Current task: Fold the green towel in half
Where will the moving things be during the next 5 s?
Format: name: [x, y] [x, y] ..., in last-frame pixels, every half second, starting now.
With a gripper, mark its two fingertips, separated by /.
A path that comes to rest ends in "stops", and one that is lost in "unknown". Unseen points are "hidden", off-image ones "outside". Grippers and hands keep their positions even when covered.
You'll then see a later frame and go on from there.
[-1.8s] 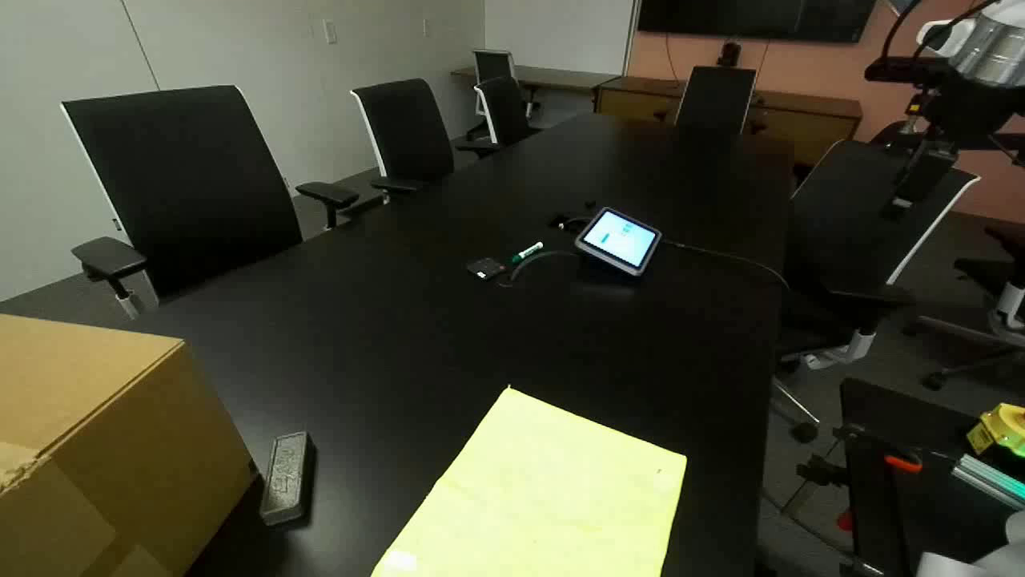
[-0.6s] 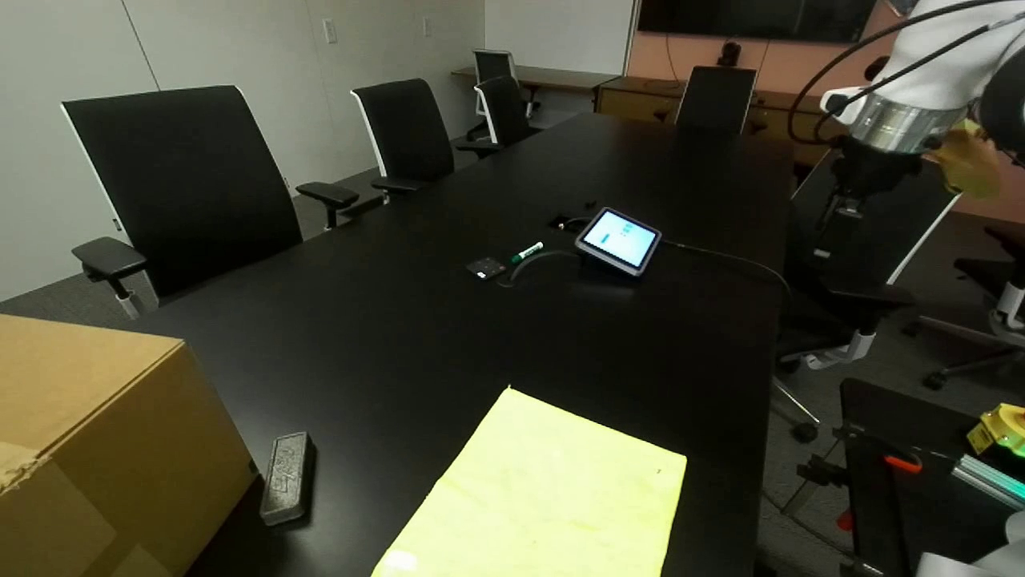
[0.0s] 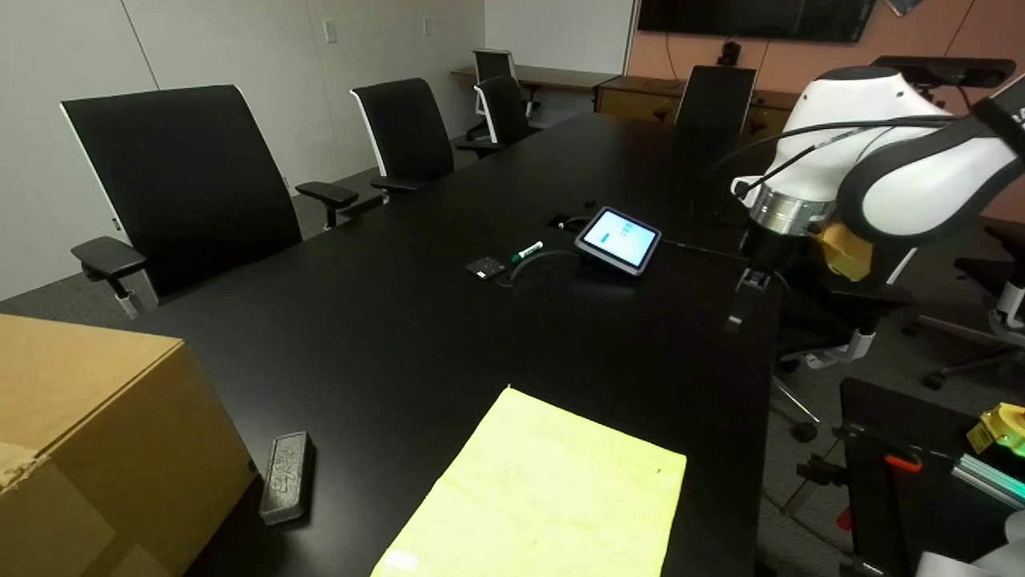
gripper: [744, 300]/[731, 329] [702, 348]/[679, 373] [678, 379]/[650, 401] [666, 406]/[638, 431] [671, 419]/[643, 444] [671, 422]/[644, 448] [666, 434]/[639, 461] [666, 444]/[640, 473] [666, 448]/[642, 478] [665, 456]/[644, 490] [666, 468]/[649, 502]

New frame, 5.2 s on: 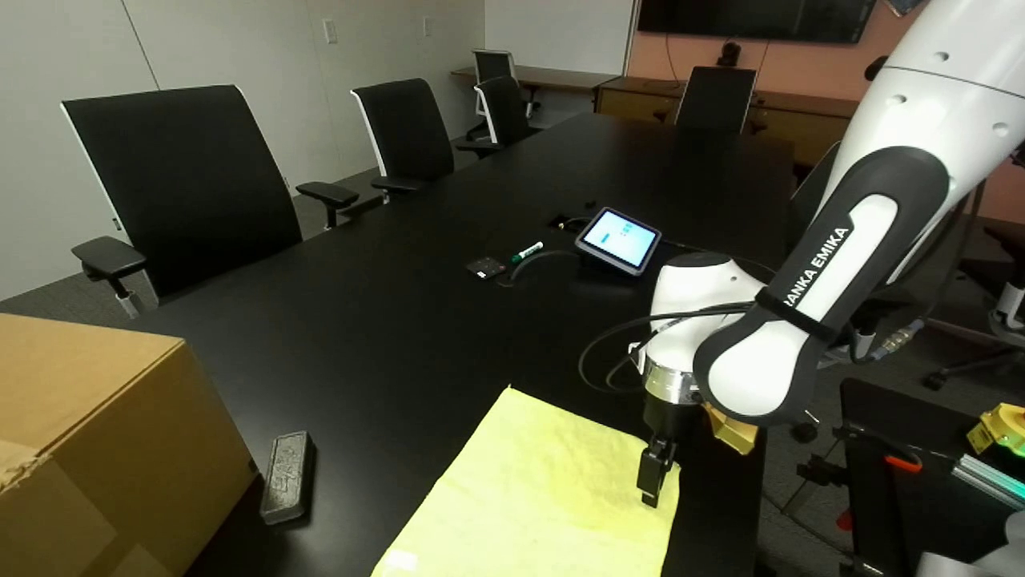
yellow-green towel: [544, 506] [544, 506] [544, 506] [544, 505] [546, 499] [551, 494] [556, 489] [557, 488] [558, 488] [559, 488] [553, 505]
gripper: [667, 469]/[650, 503] [663, 478]/[647, 516] [662, 480]/[647, 517] [664, 473]/[650, 499] [658, 463]/[649, 479] [654, 455]/[651, 460] [644, 438]/[643, 441] [628, 422]/[627, 424] [632, 421]/[632, 424] [633, 453]/[633, 455] [634, 503]/[635, 506]

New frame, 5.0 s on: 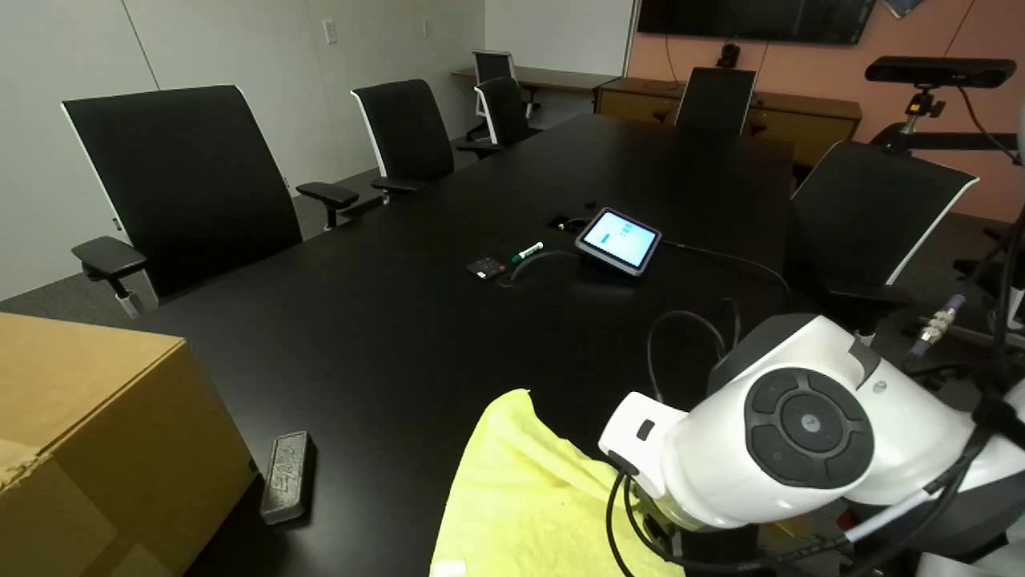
gripper: [634, 503]/[635, 506] [642, 553]/[644, 556] outside outside [621, 535]/outside [603, 398]/[628, 457] [611, 357]/[613, 405] [589, 383]/[578, 431] [581, 408]/[567, 458] [587, 415]/[574, 464] [590, 408]/[576, 456]

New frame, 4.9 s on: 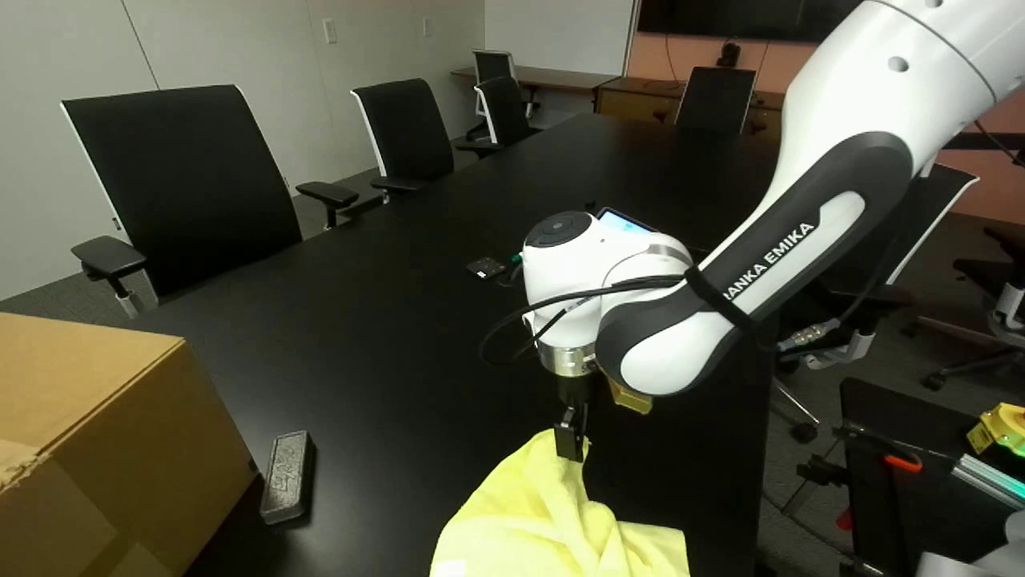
yellow-green towel: [548, 524] [548, 524] [548, 524] [548, 525] [548, 525] [548, 531] [548, 542] [546, 550] hidden [544, 548] [544, 548]
gripper: [590, 409]/[576, 456] [586, 410]/[572, 456] [581, 423]/[574, 444] [576, 431]/[575, 435] [563, 427]/[562, 429] [539, 450]/[539, 453] [520, 527]/[521, 531] [456, 563]/[456, 567] [431, 551]/[430, 575] [438, 493]/[436, 564] [513, 379]/[513, 442]

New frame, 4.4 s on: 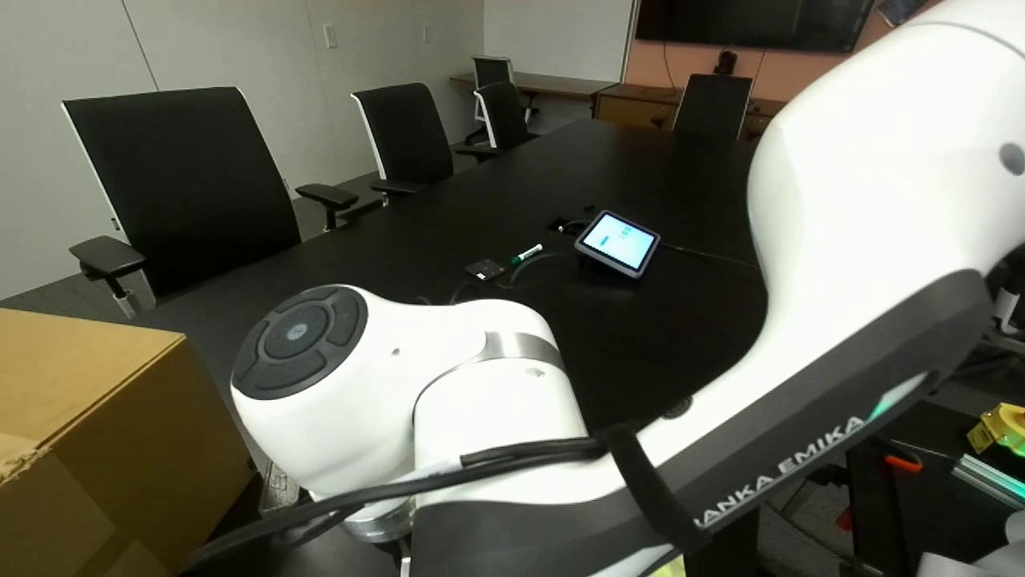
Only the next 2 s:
gripper: [431, 511]/[429, 575] [496, 399]/[496, 466] [589, 323]/[585, 377] [692, 296]/[682, 346] [775, 271]/[761, 320]

